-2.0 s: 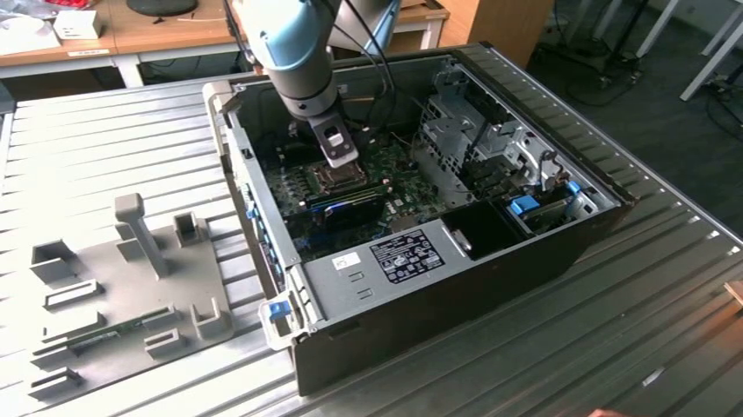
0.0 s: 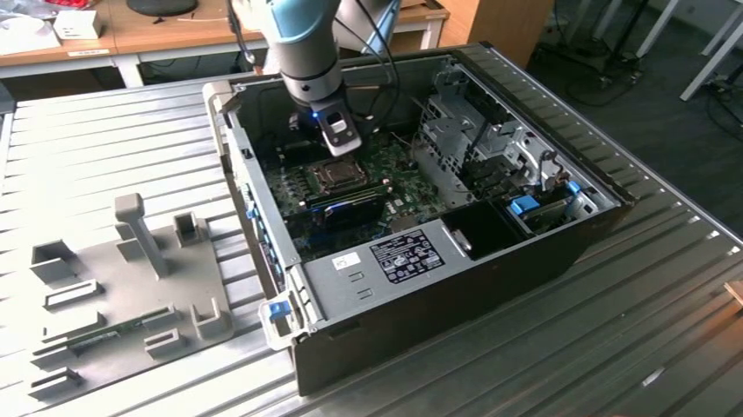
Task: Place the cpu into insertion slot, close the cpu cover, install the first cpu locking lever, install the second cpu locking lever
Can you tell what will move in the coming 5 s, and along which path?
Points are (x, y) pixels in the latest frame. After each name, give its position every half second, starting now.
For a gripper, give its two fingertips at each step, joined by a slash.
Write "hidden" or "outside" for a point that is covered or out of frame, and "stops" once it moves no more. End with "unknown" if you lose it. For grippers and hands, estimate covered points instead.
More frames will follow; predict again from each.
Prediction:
gripper: (338, 150)/(338, 150) (338, 150)/(338, 150) (339, 151)/(338, 151) (339, 155)/(339, 155) (339, 159)/(339, 159) (339, 160)/(339, 160) (334, 162)/(333, 162) (333, 163)/(333, 163) (332, 162)/(332, 162) (332, 165)/(332, 165) (334, 168)/(334, 168)

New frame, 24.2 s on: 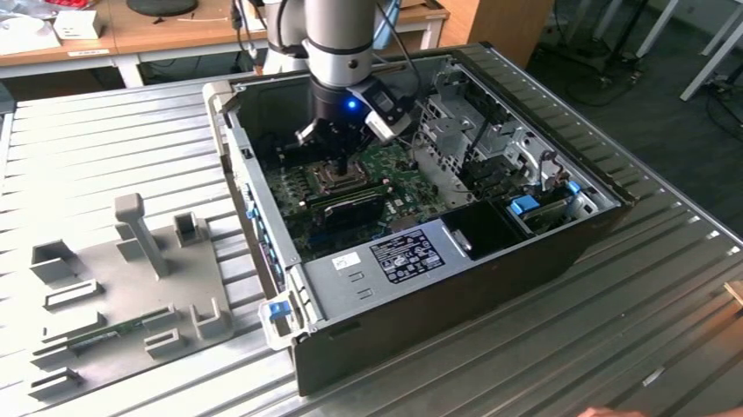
metal cpu locking lever: (332, 169) (331, 171) (329, 173) (328, 175) (328, 177) (326, 178) stops
gripper: (342, 170)/(342, 170) (339, 173)/(339, 173) (336, 176)/(336, 176) (335, 179)/(335, 179) (333, 182)/(333, 182) (331, 184)/(331, 184) (329, 186)/(329, 186) stops

